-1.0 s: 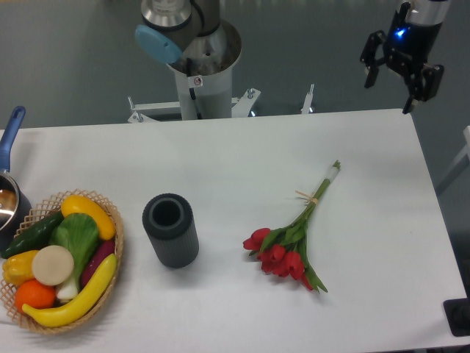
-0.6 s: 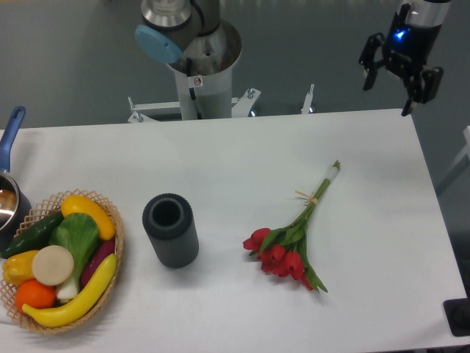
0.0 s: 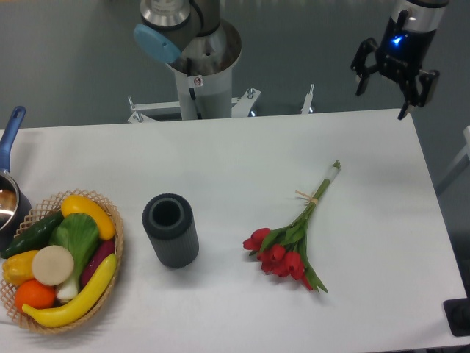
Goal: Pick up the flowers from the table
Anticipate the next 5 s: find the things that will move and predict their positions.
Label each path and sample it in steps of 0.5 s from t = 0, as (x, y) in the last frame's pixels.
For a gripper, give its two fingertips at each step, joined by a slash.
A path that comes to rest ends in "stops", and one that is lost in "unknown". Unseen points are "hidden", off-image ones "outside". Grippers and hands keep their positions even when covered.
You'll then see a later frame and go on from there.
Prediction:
gripper: (400, 116)/(361, 94) (391, 123)/(353, 100) (384, 136)/(343, 117) (351, 170)/(312, 148) (347, 192)/(310, 173) (330, 215)/(296, 193) (320, 233)/(286, 212) (316, 236)/(283, 216) (311, 239)/(278, 219) (306, 239)/(285, 226) (304, 236)/(291, 229)

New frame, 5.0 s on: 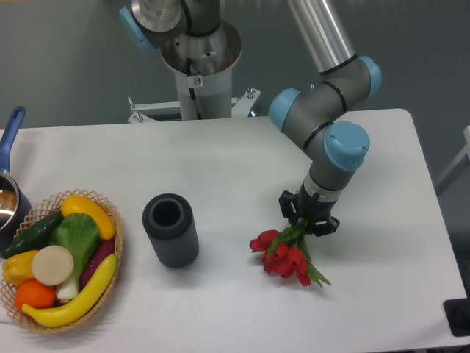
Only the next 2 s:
bouquet of red tulips: (295, 238) (296, 224) (297, 210) (296, 191) (296, 169)
gripper: (304, 236)/(291, 229) (314, 228)/(301, 221) (314, 211)/(298, 204) (295, 189)/(276, 181) (303, 173)/(283, 166)

